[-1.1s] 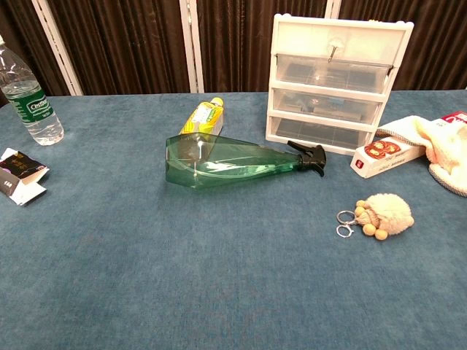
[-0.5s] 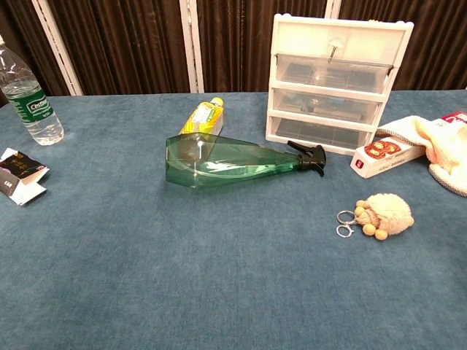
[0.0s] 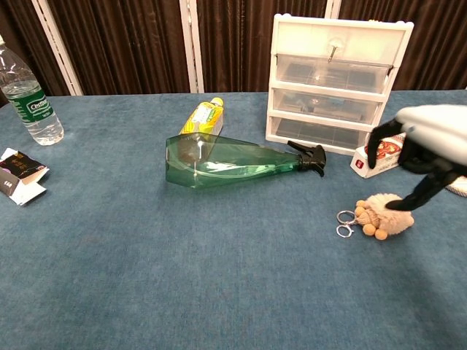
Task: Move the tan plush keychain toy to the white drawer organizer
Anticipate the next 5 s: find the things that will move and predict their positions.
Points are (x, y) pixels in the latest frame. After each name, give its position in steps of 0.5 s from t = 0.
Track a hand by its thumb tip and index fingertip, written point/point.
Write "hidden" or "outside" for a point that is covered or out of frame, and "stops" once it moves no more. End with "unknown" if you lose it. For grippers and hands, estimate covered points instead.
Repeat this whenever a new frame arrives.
tan plush keychain toy: (381, 217) (381, 217) (381, 217) (381, 217) (381, 218) (380, 216) (371, 195) (358, 163) (353, 127) (348, 100) (337, 90)
white and black robot hand: (387, 206)/(371, 168) (348, 222)/(343, 201) (343, 227)/(339, 213) (345, 230)/(342, 217) (345, 231)/(344, 220) (346, 229)/(346, 219) (346, 198)/(349, 188) (346, 148)/(351, 139) (343, 108)/(349, 98) (338, 79)/(344, 70) (327, 71)/(331, 63)

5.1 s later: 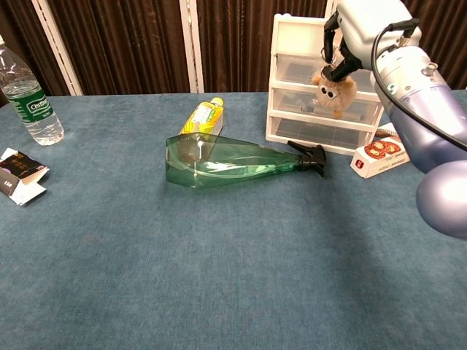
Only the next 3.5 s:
tan plush keychain toy: (335, 89) (331, 90) (331, 96) (330, 94) (326, 101) (323, 108) stops
white and black robot hand: (325, 71)/(328, 62) (324, 74)/(327, 65) (326, 79)/(329, 69) (322, 76)/(325, 67) (319, 79)/(320, 62) (322, 75)/(319, 46) (328, 66)/(324, 30) outside

